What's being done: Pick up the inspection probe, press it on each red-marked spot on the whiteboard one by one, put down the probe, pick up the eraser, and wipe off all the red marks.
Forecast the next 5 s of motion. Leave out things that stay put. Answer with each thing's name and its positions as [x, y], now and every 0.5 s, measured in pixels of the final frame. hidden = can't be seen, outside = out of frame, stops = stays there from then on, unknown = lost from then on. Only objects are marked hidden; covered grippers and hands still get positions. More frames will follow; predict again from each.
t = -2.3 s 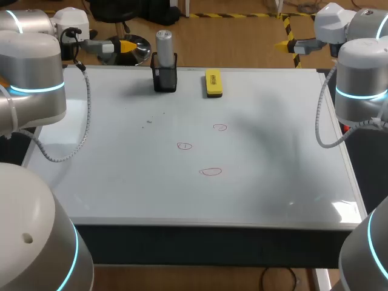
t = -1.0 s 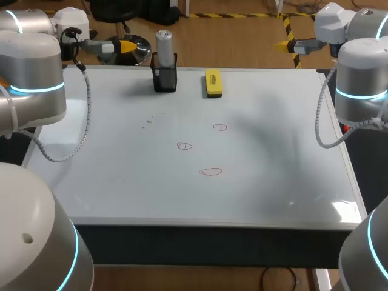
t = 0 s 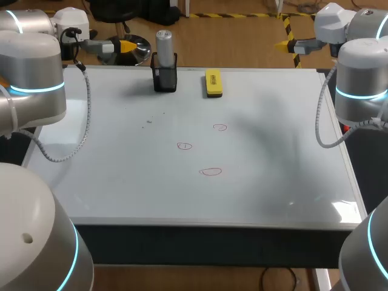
silver cylindrical inspection probe: [166, 59] [166, 59] [166, 59] [166, 59] [166, 59] [166, 59] [166, 59] [166, 59] [165, 59] [167, 56] [166, 50]
robot's left gripper: [114, 38] [122, 39] [134, 44] [146, 47] [159, 50] [168, 49] [170, 50] [173, 49] [173, 49] [176, 45] [175, 39]

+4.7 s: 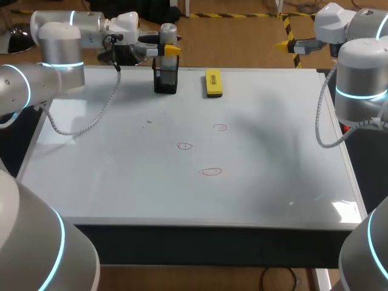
silver cylindrical inspection probe: [168, 53] [166, 48] [163, 40] [161, 31] [148, 26] [128, 37] [116, 49] [111, 57] stops
robot's left gripper: [177, 42] [174, 37] [171, 30] [170, 19] [158, 13] [135, 23] [122, 37] [118, 44] stops
robot's right gripper: [294, 33] [294, 33] [294, 33] [294, 33] [294, 33] [294, 33] [294, 33] [294, 33] [294, 33] [291, 34] [273, 30]

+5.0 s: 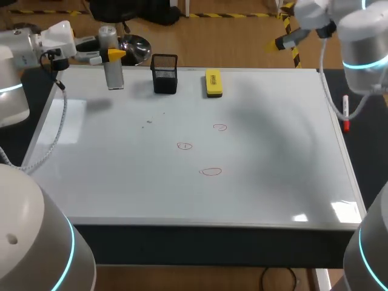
robot's right gripper: [273, 30] [257, 29] [245, 39] [235, 48] [234, 50] [230, 53] [222, 66] [216, 72] [217, 79] [213, 81] [212, 83]

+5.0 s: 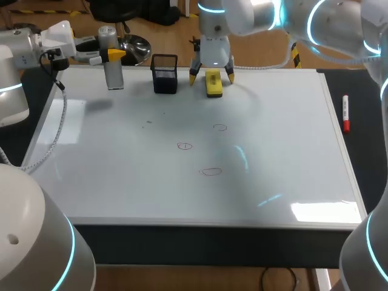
silver cylindrical inspection probe: [112, 58] [112, 58] [112, 58] [112, 58] [112, 58] [112, 58] [112, 58] [112, 58] [131, 62] [152, 82] [170, 105]
yellow whiteboard eraser: [213, 83] [210, 82] [219, 83] [239, 81] [267, 78] [288, 78] [299, 81] stops
robot's left gripper: [118, 44] [118, 44] [118, 44] [118, 44] [118, 44] [118, 44] [118, 44] [118, 44] [138, 46] [161, 69] [179, 94]
robot's right gripper: [212, 83] [211, 82] [219, 83] [242, 81] [272, 77] [297, 78] [304, 80] stops

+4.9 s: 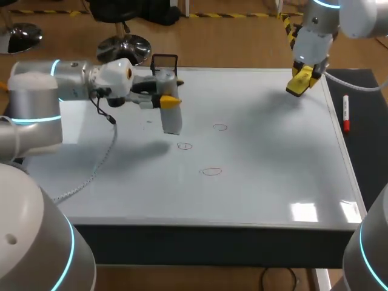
silver cylindrical inspection probe: [169, 102] [176, 115] [179, 119] [180, 119] [178, 113] [171, 104] [147, 81] [121, 65] [117, 64] stops
yellow whiteboard eraser: [301, 81] [301, 81] [301, 81] [301, 81] [301, 81] [301, 81] [301, 81] [301, 81] [301, 81] [298, 83] [278, 89]
robot's left gripper: [177, 90] [184, 103] [187, 107] [189, 108] [189, 108] [182, 93] [155, 70] [127, 52] [123, 50] stops
robot's right gripper: [304, 80] [304, 80] [304, 80] [304, 80] [304, 80] [304, 80] [304, 80] [304, 80] [304, 80] [304, 80] [286, 82]

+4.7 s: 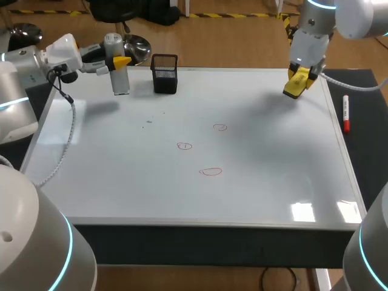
yellow whiteboard eraser: [297, 83] [266, 93] [235, 104] [210, 112] [195, 118] [186, 126] [176, 138] [176, 144] [183, 145] [190, 147] [194, 143]
robot's right gripper: [301, 82] [272, 82] [238, 96] [208, 111] [193, 117] [190, 120] [175, 137] [173, 143] [177, 145] [190, 146] [196, 147]

